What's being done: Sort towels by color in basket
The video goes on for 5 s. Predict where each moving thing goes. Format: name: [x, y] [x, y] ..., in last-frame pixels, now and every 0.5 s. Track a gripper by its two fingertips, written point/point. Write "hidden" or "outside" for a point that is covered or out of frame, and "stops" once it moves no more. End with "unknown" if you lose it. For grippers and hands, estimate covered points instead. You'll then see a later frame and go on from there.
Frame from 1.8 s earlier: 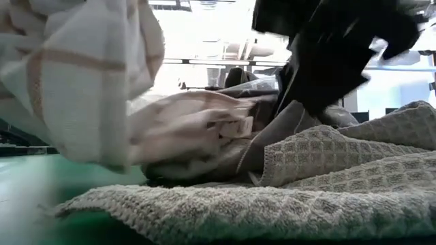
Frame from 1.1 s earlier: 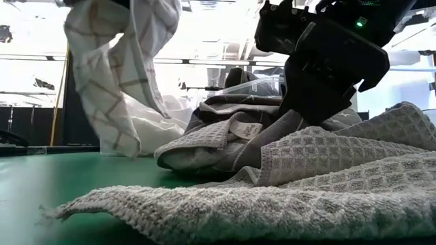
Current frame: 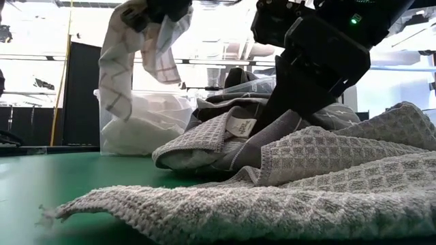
white plaid towel: [138, 49] [162, 46] [170, 55] [157, 82] [149, 101] [150, 108] stops
robot's left gripper: [170, 27]/[169, 27] outside [194, 43]/[193, 44] [175, 86]/[175, 86] [174, 98]/[176, 98] [168, 126]/[170, 126] [162, 150]/[164, 150] [163, 135]/[170, 136] [164, 93]/[177, 90] [170, 43]/[178, 33] [172, 36]/[172, 17]
robot's right gripper: [254, 139]/[259, 136] [248, 133]/[255, 132] [255, 134]/[260, 133] [259, 137]/[263, 135] [256, 137]/[262, 136] [257, 137]/[262, 136] [257, 137]/[263, 135] [257, 137]/[263, 135] [257, 137]/[263, 135] [255, 137]/[261, 135] [266, 96]/[267, 99]

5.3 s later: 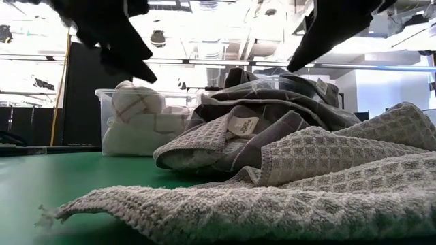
dark grey checked towel: [269, 128] [269, 128] [269, 126] [271, 120] [278, 75] [288, 53] [287, 53] [278, 55] [259, 63] [311, 48] [330, 51]
light grey waffle towel: [215, 146] [215, 146] [215, 146] [215, 146] [238, 123] [248, 142] [249, 150] stops
robot's left gripper: [161, 70]/[157, 49] [153, 84]/[150, 61] [153, 99]/[147, 86] [173, 123]/[170, 112] [187, 108]/[188, 92] [186, 108]/[188, 91] [191, 18]/outside outside outside outside outside
robot's right gripper: [289, 70]/[287, 72] [267, 97]/[267, 93] [253, 102]/[257, 99] [251, 99]/[251, 99] outside outside outside outside outside outside outside

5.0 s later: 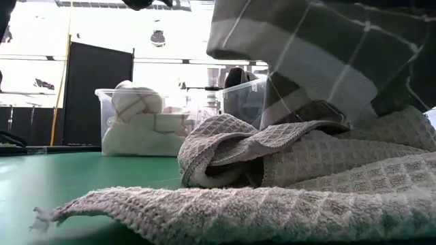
dark grey checked towel: [330, 51] [327, 51] [271, 70] [240, 91] [229, 95] [209, 95] [200, 89] [215, 66] [230, 42] [243, 48] [255, 61]
light grey waffle towel: [249, 148] [249, 148] [244, 154] [241, 159] [237, 161] [228, 163] [221, 164] stops
robot's left gripper: outside outside outside [249, 67]/[249, 67] [246, 65]/[246, 65] [252, 55]/[252, 55] [250, 58]/[250, 58] [238, 21]/[237, 20] outside outside outside
robot's right gripper: outside outside outside [335, 54]/[330, 57] [259, 78]/[265, 88] [200, 102]/[206, 111] [175, 95]/[182, 101] [180, 68]/[183, 72] [237, 1]/[239, 4] outside [295, 34]/[296, 33]

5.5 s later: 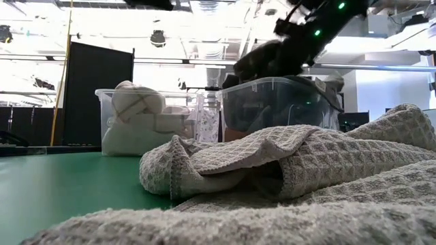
dark grey checked towel: [267, 73] [272, 92] [272, 92] [267, 77] [262, 68] [261, 67] [260, 76] [259, 80] [263, 88] [264, 92] [264, 92]
robot's left gripper: outside [170, 27]/[165, 20] [170, 28]/[164, 21] [170, 28]/[164, 22] [170, 28]/[165, 21] [170, 28]/[165, 21] [197, 13]/[199, 9] [232, 42]/[236, 37] [266, 84]/[271, 85] [271, 91]/[276, 92] [271, 90]/[276, 90]
robot's right gripper: [273, 84]/[275, 84] [267, 133]/[269, 133] [265, 143]/[269, 145] [263, 93]/[270, 101] [277, 59]/[281, 70] [283, 51]/[287, 62] [279, 83]/[280, 84] [273, 94]/[274, 94] [279, 95]/[280, 96] [286, 45]/[287, 50] [271, 77]/[274, 81]

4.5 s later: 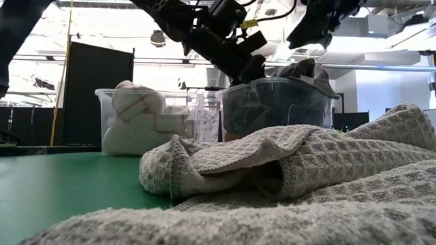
light grey waffle towel: [221, 162] [221, 162] [221, 162] [221, 162] [221, 162] [221, 162] [234, 158] [221, 131] [183, 76] [152, 105] [155, 141]
robot's left gripper: [271, 91]/[276, 92] [271, 90]/[276, 90] [238, 42]/[241, 40] [187, 11]/outside outside [211, 57]/[177, 48] [235, 165]/[196, 189] [185, 147]/[183, 148] outside [156, 24]/[156, 24] [156, 124]/[155, 126]
robot's right gripper: [286, 45]/[287, 50] [271, 77]/[274, 81] [274, 115]/[277, 116] [276, 84]/[279, 86] [292, 21]/[292, 27] [301, 6]/[298, 19] [296, 21]/[292, 36] [302, 35]/[296, 50] [349, 21]/[327, 44] [349, 56]/[325, 73] [344, 45]/[321, 64]

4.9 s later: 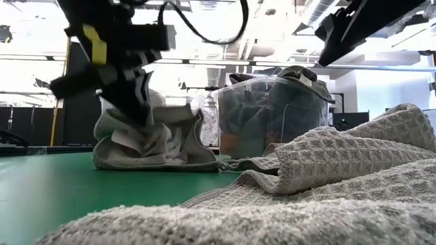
light grey waffle towel: [155, 142] [156, 140] [159, 140] [164, 140] [158, 97] [159, 57] [157, 76] [157, 96] stops
robot's left gripper: [155, 116]/[155, 116] [171, 120]/[161, 134] [169, 152]/[157, 164] [167, 162]/[165, 163] [178, 78]/[176, 79] [169, 25]/[170, 25] [168, 77]/[170, 77] [157, 127]/[160, 127] [159, 117]/[167, 116] [167, 75]/[176, 73] [174, 37]/[179, 30]
robot's right gripper: [345, 46]/[321, 65] [343, 44]/[320, 63] [340, 38]/[316, 58] [337, 35]/[314, 56] [330, 27]/[308, 50] [327, 26]/[306, 49] [333, 12]/[309, 38] [342, 1]/[315, 28] [342, 1]/[315, 28] [344, 7]/[318, 32] [413, 39]/[371, 65]

